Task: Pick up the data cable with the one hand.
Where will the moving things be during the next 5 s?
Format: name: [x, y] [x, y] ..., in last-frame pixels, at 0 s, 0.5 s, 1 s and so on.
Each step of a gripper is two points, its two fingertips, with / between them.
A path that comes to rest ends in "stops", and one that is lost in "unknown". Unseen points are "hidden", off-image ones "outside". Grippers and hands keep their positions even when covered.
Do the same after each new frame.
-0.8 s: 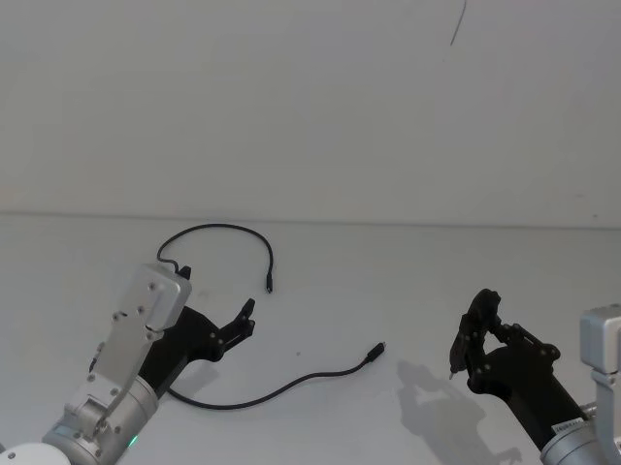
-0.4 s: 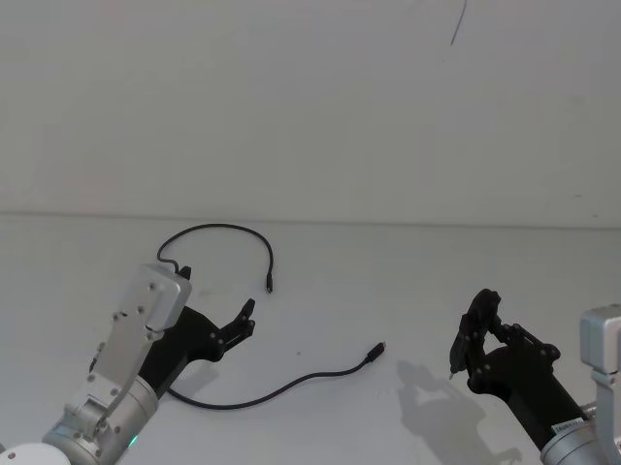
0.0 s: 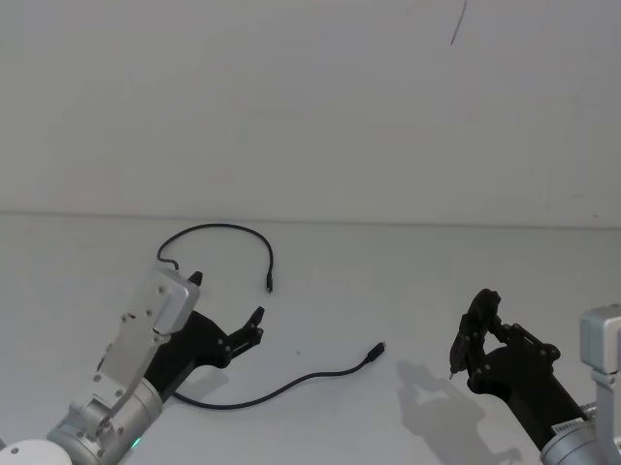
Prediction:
black data cable: [238, 321] [238, 321] [238, 321] [238, 321] [237, 320] [234, 317] [233, 314] [233, 315] [229, 322] [227, 329] [226, 332]
black electric screwdriver: [473, 329] [473, 329] [473, 329] [473, 329] [473, 329] [473, 329] [473, 329] [473, 329] [473, 329] [470, 321] [467, 308]
robot's left gripper: [205, 273]/[263, 310] [242, 302]/[290, 346] [277, 335]/[315, 387] [281, 338]/[317, 390] [294, 341]/[323, 380] [307, 352]/[319, 368] [312, 357]/[315, 361] [310, 353]/[313, 358] [292, 369]/[294, 375] [289, 383]/[291, 388] [288, 387]/[290, 393]
robot's right gripper: [468, 322]/[486, 318] [468, 322]/[486, 318] [468, 322]/[486, 318] [468, 322]/[486, 318] [468, 322]/[486, 318] [468, 322]/[486, 318] [468, 322]/[486, 318] [468, 322]/[486, 318] [468, 322]/[486, 318] [468, 321]/[486, 317] [463, 300]/[481, 297]

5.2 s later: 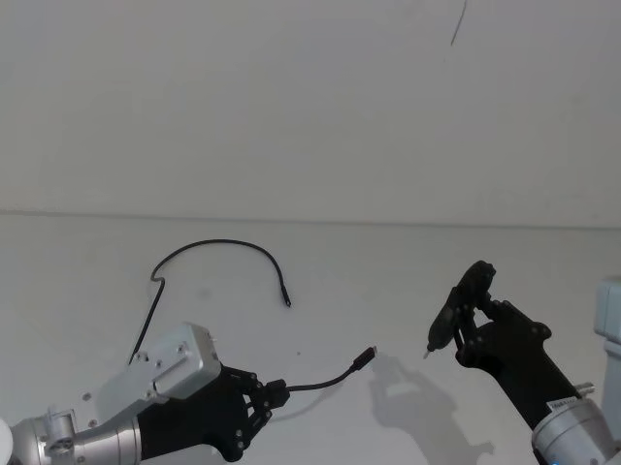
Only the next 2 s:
black electric screwdriver: [459, 304] [441, 302] [426, 300] [421, 299] [420, 299]
robot's right gripper: [456, 296]/[474, 293] [435, 293]/[453, 291] [422, 290]/[439, 289] stops

